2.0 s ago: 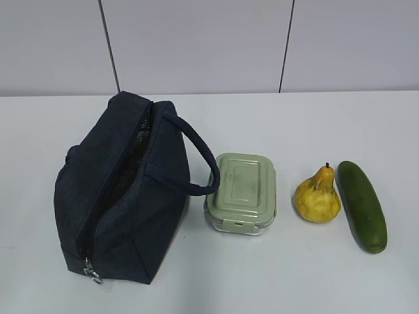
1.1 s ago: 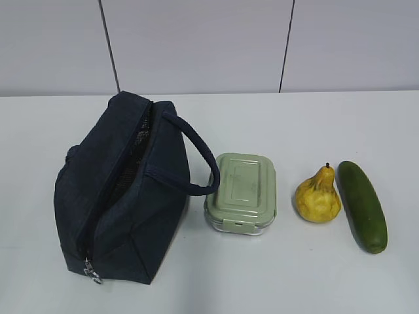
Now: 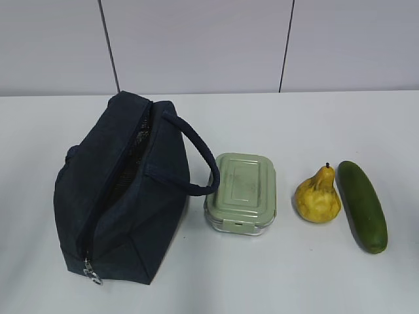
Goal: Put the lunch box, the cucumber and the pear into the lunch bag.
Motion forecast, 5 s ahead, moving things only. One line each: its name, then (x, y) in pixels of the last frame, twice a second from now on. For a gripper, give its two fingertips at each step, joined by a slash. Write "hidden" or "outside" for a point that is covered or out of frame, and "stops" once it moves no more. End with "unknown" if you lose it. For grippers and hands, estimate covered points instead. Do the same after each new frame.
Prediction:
green cucumber: (363, 207) (363, 207) (363, 207) (363, 207) (363, 207) (365, 207) (371, 195) (358, 150) (283, 118) (207, 86) (137, 87)
robot's left gripper: outside (11, 137)/(27, 137) (28, 124)/(44, 125) (28, 121)/(44, 122) (28, 119)/(44, 120) (25, 120)/(41, 121) (31, 126)/(47, 130) (51, 155)/(67, 162) (77, 176)/(83, 179) (84, 170)/(84, 170) (85, 169)/(86, 169)
robot's right gripper: outside (410, 156)/outside (376, 179)/(412, 179) (353, 172)/(385, 171) (341, 179)/(371, 177) (346, 188)/(368, 186) (352, 180)/(374, 177) (357, 124)/(380, 121) (323, 89)/(344, 90) (191, 58)/(210, 66) (101, 31)/(125, 41)

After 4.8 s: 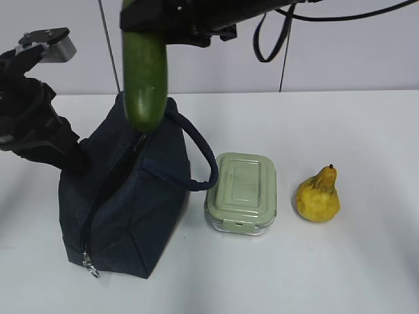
yellow pear: (318, 197) (318, 197) (318, 197) (318, 197) (318, 197) (318, 197) (318, 197) (301, 148) (260, 124) (184, 142) (143, 161)
green cucumber: (144, 64) (129, 112) (140, 131) (151, 145) hidden hidden hidden hidden hidden hidden hidden
robot's right gripper: (121, 21)/(144, 33) (109, 81)/(130, 86) (131, 127)/(153, 125) (133, 98)/(165, 95) (253, 111)/(285, 98) (311, 160)/(344, 145) (302, 184)/(334, 176) (315, 180)/(327, 177) (214, 50)/(226, 51) (141, 106)/(154, 104) (148, 144)/(175, 135)

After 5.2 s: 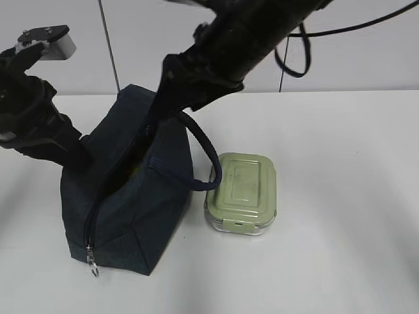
dark blue lunch bag: (128, 183) (128, 183) (128, 183) (128, 183) (128, 183) (128, 183) (128, 183) (132, 183) (139, 182) (140, 182) (135, 181)
lunch box with green lid: (241, 194) (241, 194) (241, 194) (241, 194) (238, 193) (265, 96) (182, 62) (158, 97) (176, 141) (153, 162) (142, 174)
yellow pear: (136, 171) (136, 171) (136, 171) hidden hidden hidden hidden (145, 175) (150, 181) hidden hidden
robot's right gripper: (160, 113)/(188, 105) (263, 151)/(286, 162) (254, 177)/(275, 192) (251, 185)/(271, 199) (252, 187)/(263, 197) (287, 104)/(298, 114) (191, 40)/(207, 55) (165, 85)/(183, 97) (188, 133)/(207, 140) (155, 154)/(175, 161) (130, 126)/(161, 132)

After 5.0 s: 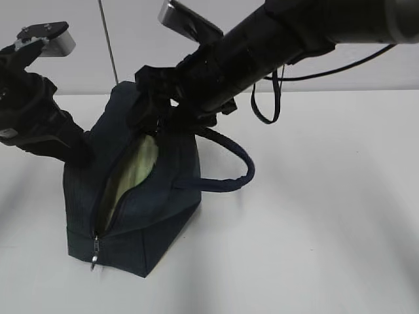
dark blue lunch bag: (135, 181) (128, 181) (128, 180) (144, 179) (182, 176) (188, 179) (191, 182) stops
lunch box with green lid: (141, 175) hidden hidden hidden (182, 169) hidden hidden hidden hidden hidden hidden
robot's left gripper: (88, 161)/(89, 161) (89, 161)/(89, 161) (89, 161)/(89, 161) (89, 160)/(90, 160) (129, 157)/(130, 157) (134, 153)/(142, 155) (120, 110)/(136, 114) (104, 119)/(120, 125) (101, 125)/(118, 130) stops
robot's right gripper: (131, 123)/(162, 128) (160, 126)/(191, 126) (144, 137)/(174, 141) (172, 149)/(172, 149) (220, 139)/(220, 139) (208, 142)/(235, 140) (209, 99)/(242, 94) (194, 201)/(228, 173) (157, 306)/(183, 266) (159, 294)/(187, 267) (145, 294)/(171, 269)

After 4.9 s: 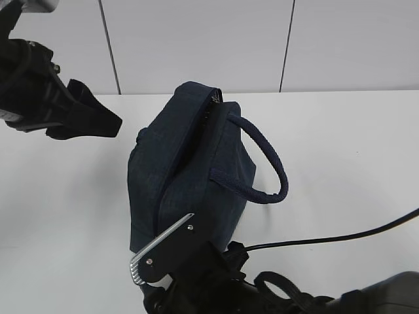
dark blue lunch bag: (191, 182) (195, 181) (198, 181) (198, 181) (198, 181) (200, 180) (199, 180) (195, 181) stops
robot's left gripper: (100, 121)/(117, 127) (100, 121)/(117, 127) (100, 121)/(117, 127) (100, 122)/(117, 127) (98, 122)/(114, 128) (95, 135)/(110, 143) (105, 182)/(118, 194) (119, 183)/(129, 199) (131, 187)/(140, 204) (143, 201)/(145, 205) (144, 202)/(144, 202)
robot's right gripper: (146, 294)/(173, 268) (144, 281)/(171, 258) (148, 275)/(172, 255) (164, 263)/(167, 261) (168, 263)/(168, 263) (168, 234)/(168, 234) (156, 217)/(156, 217) (145, 195)/(145, 195) (145, 194)/(145, 194) (145, 194)/(145, 194) (137, 165)/(137, 165)

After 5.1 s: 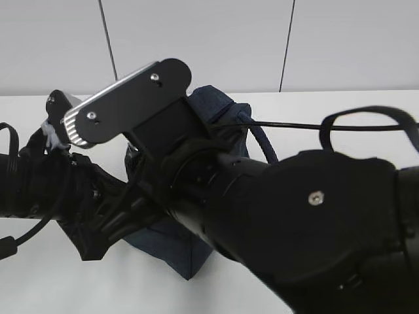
robot's left gripper: (145, 201)/(145, 201) (146, 201)/(146, 201) (146, 201)/(146, 202) (146, 202)/(146, 202) (143, 200)/(143, 200) (127, 181)/(140, 195) (77, 185)/(94, 201) outside outside stops
robot's right gripper: (137, 159)/(137, 159) (166, 127)/(166, 127) (202, 95)/(202, 95) (234, 73)/(234, 73) (247, 107)/(247, 107) (245, 65)/(267, 73) (276, 86)/(300, 84) (406, 153)/outside outside outside outside

